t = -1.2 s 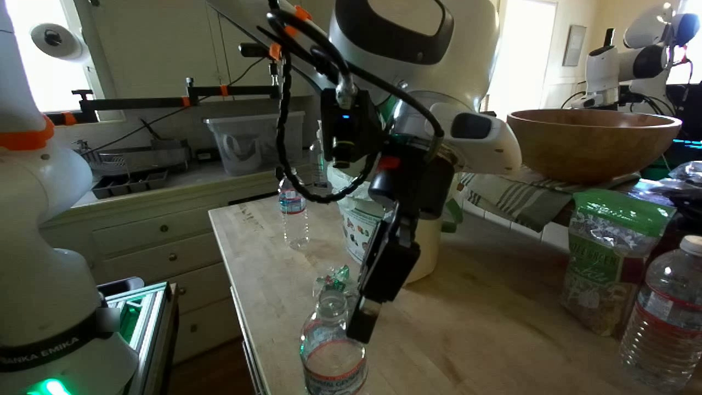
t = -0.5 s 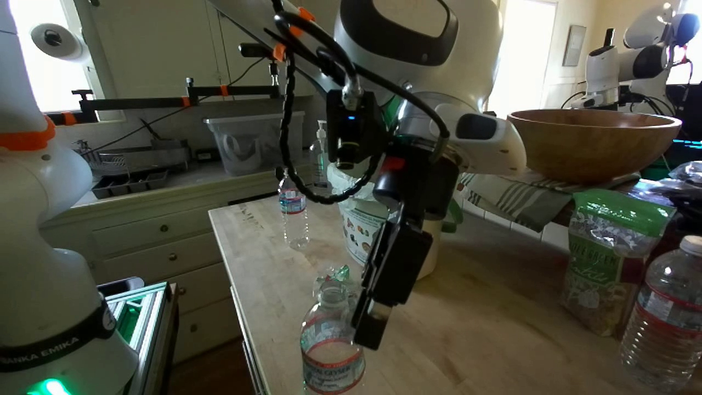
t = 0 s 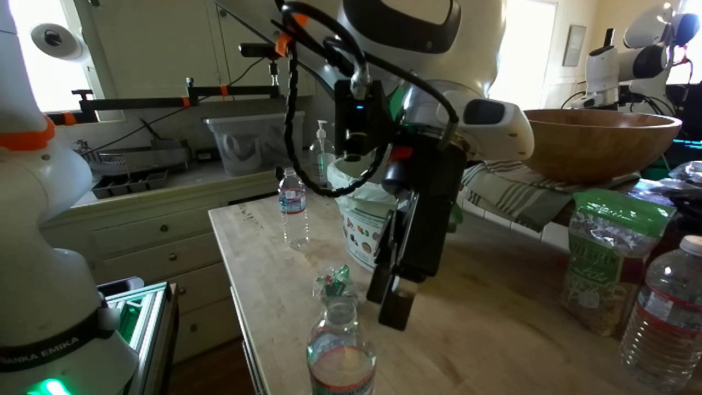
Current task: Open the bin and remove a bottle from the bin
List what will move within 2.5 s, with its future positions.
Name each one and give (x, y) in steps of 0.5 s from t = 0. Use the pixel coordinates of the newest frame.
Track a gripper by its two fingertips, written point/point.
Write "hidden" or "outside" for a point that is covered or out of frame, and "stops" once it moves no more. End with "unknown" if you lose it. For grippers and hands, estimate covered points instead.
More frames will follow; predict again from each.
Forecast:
gripper: (392, 327)/(376, 305) (401, 326)/(383, 303) (421, 299)/(402, 278) (444, 229)/(425, 217) (429, 172)/(413, 164) (396, 146)/(384, 135)

